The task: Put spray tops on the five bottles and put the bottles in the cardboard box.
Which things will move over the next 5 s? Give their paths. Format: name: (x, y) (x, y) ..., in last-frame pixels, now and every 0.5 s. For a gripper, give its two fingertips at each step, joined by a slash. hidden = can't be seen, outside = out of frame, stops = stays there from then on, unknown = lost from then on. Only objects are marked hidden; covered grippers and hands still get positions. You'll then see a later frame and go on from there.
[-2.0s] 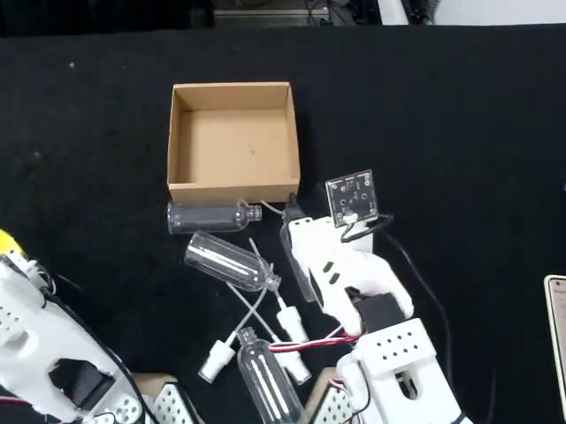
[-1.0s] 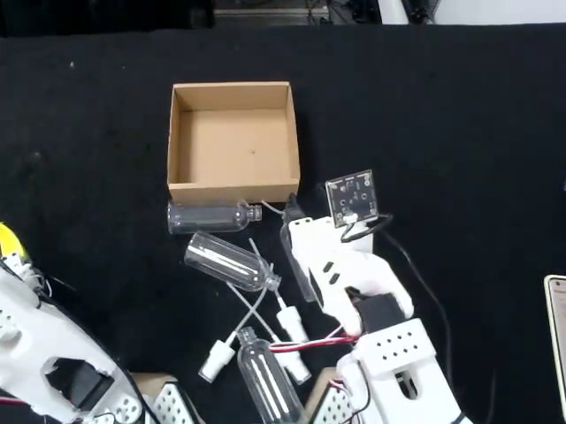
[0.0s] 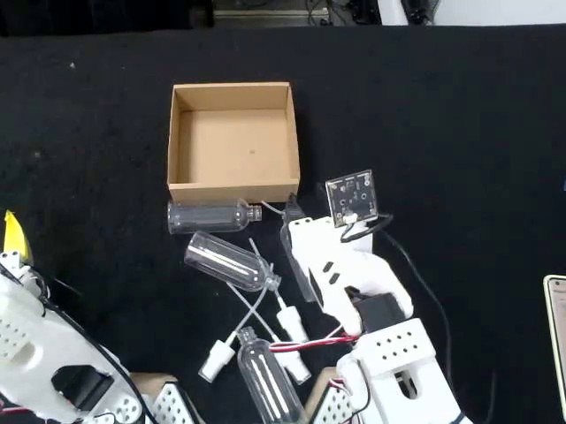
open cardboard box: (233, 143) (233, 143) (233, 143) (233, 143) (233, 143) (233, 143) (236, 144) (244, 148) (244, 153) (240, 159) (235, 167)
clear bottle with white spray top: hidden hidden hidden (2, 216) (75, 152) (134, 122) (161, 109) (174, 105) stops
clear plastic bottle: (212, 216) (212, 216) (212, 216) (212, 216) (212, 216) (212, 216) (212, 219) (212, 223) (212, 230) (212, 238) (210, 243)
clear plastic bottle: (230, 262) (230, 262) (230, 262) (230, 262) (230, 262) (230, 262) (230, 264) (229, 266) (228, 271) (226, 276) (225, 278)
clear plastic bottle: (309, 256) (309, 256) (309, 256) (309, 256) (309, 256) (309, 256) (308, 256) (304, 260) (304, 264) (304, 268) (303, 271)
white spray top with tube: (325, 230) (325, 230) (325, 230) (325, 230) (325, 230) (325, 230) (325, 231) (323, 237) (321, 241) (320, 244) (318, 247)
left gripper: (0, 247)/(8, 210) (0, 238)/(5, 207) (0, 230)/(2, 205) (0, 203)/(4, 185) (51, 137)/(99, 126) (115, 110)/(161, 110) (144, 99)/(188, 103) (158, 97)/(202, 102) stops
right gripper: (292, 193)/(320, 185) (292, 194)/(320, 186) (292, 195)/(321, 186) (293, 191)/(321, 183) (284, 170)/(311, 164) (288, 165)/(316, 163) (291, 168)/(316, 163) (298, 178)/(314, 173) (298, 186)/(311, 181) (294, 192)/(306, 188) (289, 195)/(300, 191)

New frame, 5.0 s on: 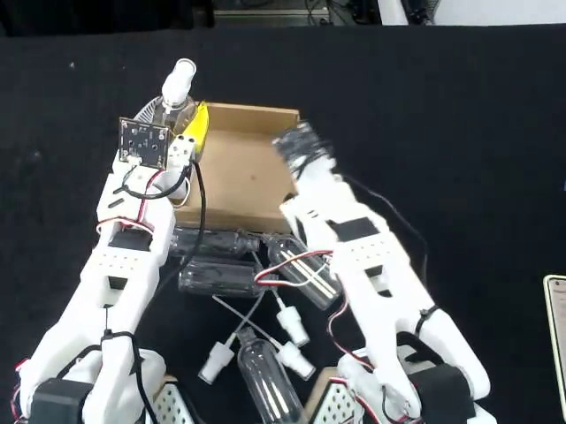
open cardboard box: (235, 168) (236, 169) (238, 177) (251, 187) (255, 190) (248, 190) (237, 191) stops
clear bottle with white spray top: (176, 105) (176, 105) (176, 105) (176, 106) (180, 113) (195, 119) (203, 123) (201, 127) (199, 133) stops
clear plastic bottle: (210, 243) (210, 245) (211, 257) (212, 271) stops
clear plastic bottle: (225, 278) (225, 280) (225, 290) (223, 306) stops
clear plastic bottle: (303, 271) (305, 272) (309, 275) (312, 278) (314, 283) stops
white spray top with tube: (318, 247) (318, 248) (318, 252) (320, 257) stops
left gripper: (160, 97)/(204, 101) (160, 97)/(204, 101) (160, 97)/(204, 101) (160, 98)/(204, 101) (165, 105)/(207, 112) (180, 111)/(222, 119) (188, 114)/(230, 123) (186, 119)/(227, 126) (182, 123)/(225, 128) (179, 124)/(222, 126) (181, 122)/(221, 124)
right gripper: (289, 194)/(301, 190) (291, 195)/(303, 191) (296, 196)/(308, 191) (310, 189)/(322, 184) (318, 207)/(329, 204) (308, 206)/(319, 202) (298, 204)/(311, 198) (304, 199)/(321, 194) (316, 193)/(334, 189) (333, 188)/(349, 186) (333, 188)/(349, 186)

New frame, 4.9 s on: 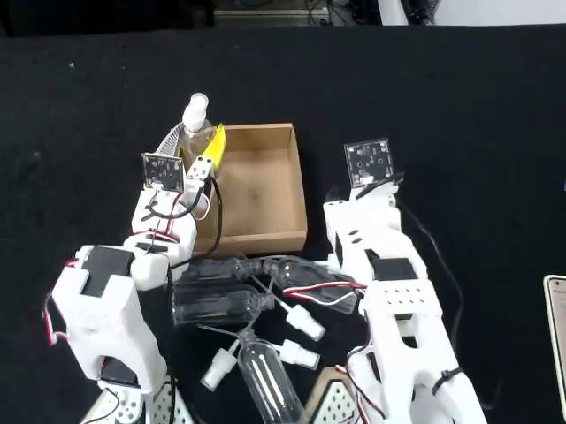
left gripper: (181, 122)/(221, 124) (180, 124)/(219, 125) (175, 122)/(220, 125) (176, 118)/(226, 123) (170, 105)/(223, 111) (151, 107)/(204, 110) (142, 151)/(187, 157) (166, 206)/(202, 228) (189, 260)/(216, 299) (204, 293)/(224, 340) (205, 294)/(222, 337)

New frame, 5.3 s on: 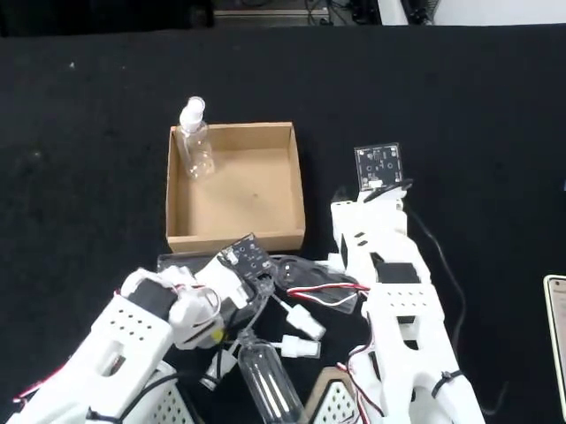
clear plastic bottle: (225, 306) (219, 303) (94, 267) (59, 280) (24, 293) (12, 298) (15, 299) (18, 301) (15, 299) (11, 298) (9, 299)
left gripper: (205, 294)/(221, 335) (195, 291)/(209, 332) (71, 261)/(103, 293) (49, 265)/(85, 297) (28, 270)/(67, 301) (22, 270)/(62, 299) (28, 271)/(68, 299) (34, 275)/(75, 303) (26, 274)/(64, 302) (18, 273)/(55, 301) (16, 274)/(53, 302)

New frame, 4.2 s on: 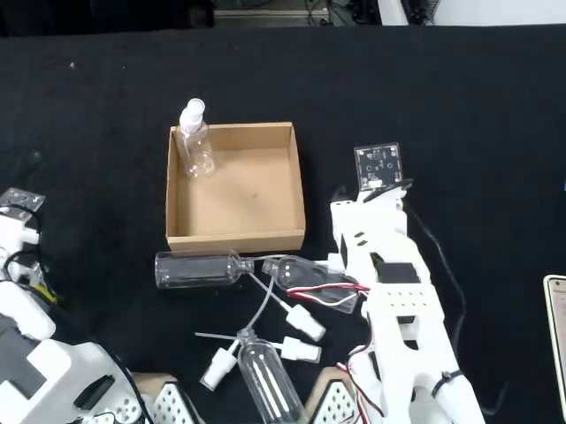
clear plastic bottle: (12, 298) (10, 299) (8, 300) (8, 301) (9, 301) (7, 301) (10, 302) (32, 269) (55, 242) (56, 242) (29, 257)
left gripper: (19, 272)/(56, 300) (17, 273)/(54, 301) (15, 274)/(53, 303) (16, 276)/(56, 305) (19, 277)/(62, 308) (12, 282)/(51, 312) (15, 285)/(51, 318) (28, 253)/(67, 268) (37, 227)/(74, 218) (23, 225)/(54, 202) (3, 246)/(12, 221)
right gripper: (341, 186)/(358, 185) (341, 186)/(358, 185) (341, 186)/(358, 185) (341, 186)/(358, 185) (341, 186)/(358, 185) (341, 186)/(358, 185) (341, 186)/(358, 185) (341, 186)/(358, 185) (346, 199)/(363, 197) (313, 256)/(327, 245) (256, 327)/(263, 308)

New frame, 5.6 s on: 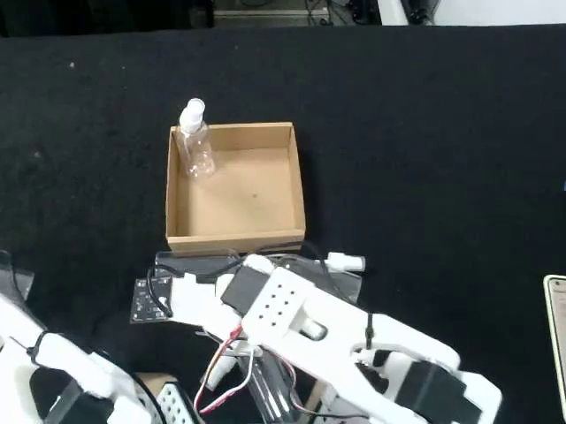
white spray top with tube: (234, 344) (234, 344) (234, 344) (233, 341) (223, 333) (207, 325) (206, 327) (206, 327) (207, 325) (204, 320) (197, 310)
right gripper: (225, 344)/(233, 322) (223, 354)/(229, 331) (222, 357)/(228, 335) (223, 359)/(229, 338) (220, 359)/(225, 339) (212, 343)/(218, 324) (206, 345)/(212, 327) (193, 343)/(199, 322) (188, 349)/(193, 330) (184, 348)/(188, 329) (178, 335)/(184, 317)

